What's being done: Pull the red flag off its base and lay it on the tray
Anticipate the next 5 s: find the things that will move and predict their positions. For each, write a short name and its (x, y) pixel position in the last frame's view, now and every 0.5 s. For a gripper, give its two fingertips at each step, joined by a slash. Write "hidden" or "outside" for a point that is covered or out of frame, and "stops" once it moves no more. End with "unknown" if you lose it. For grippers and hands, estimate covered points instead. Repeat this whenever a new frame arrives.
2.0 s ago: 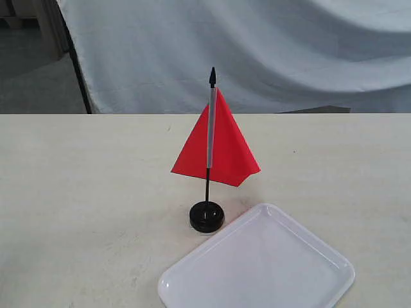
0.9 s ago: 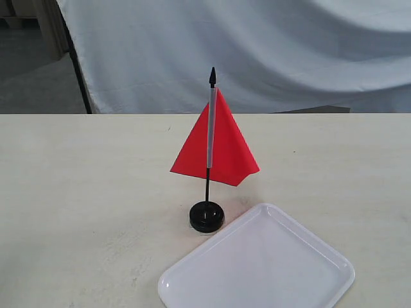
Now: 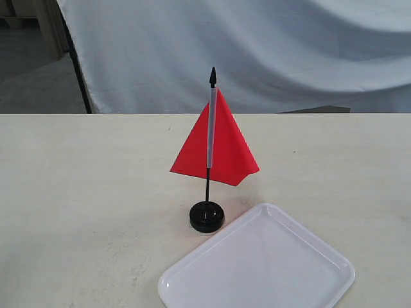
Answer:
red flag on black pole: (215, 145) (215, 145) (215, 145) (214, 145) (211, 139) (207, 128) (218, 112) (282, 88) (252, 194) (241, 240) (245, 273)
robot's right gripper: outside (335, 147)/(335, 147) (236, 187)/(261, 169) (224, 182)/(266, 155) (184, 185)/(222, 157) (182, 165)/(196, 155) (197, 118)/(198, 117) (314, 85)/(315, 83) (286, 196)/(285, 195) (285, 248)/(284, 247) (291, 268)/(272, 233)

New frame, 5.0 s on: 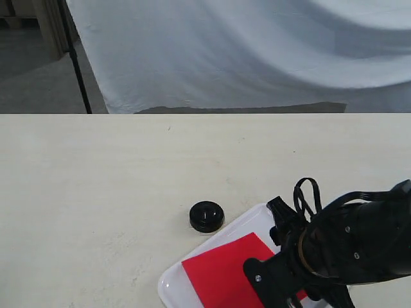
robot's right gripper: (291, 268)/(272, 233) (309, 239)/(294, 212) (319, 153)/(319, 153) outside outside outside outside outside outside outside outside

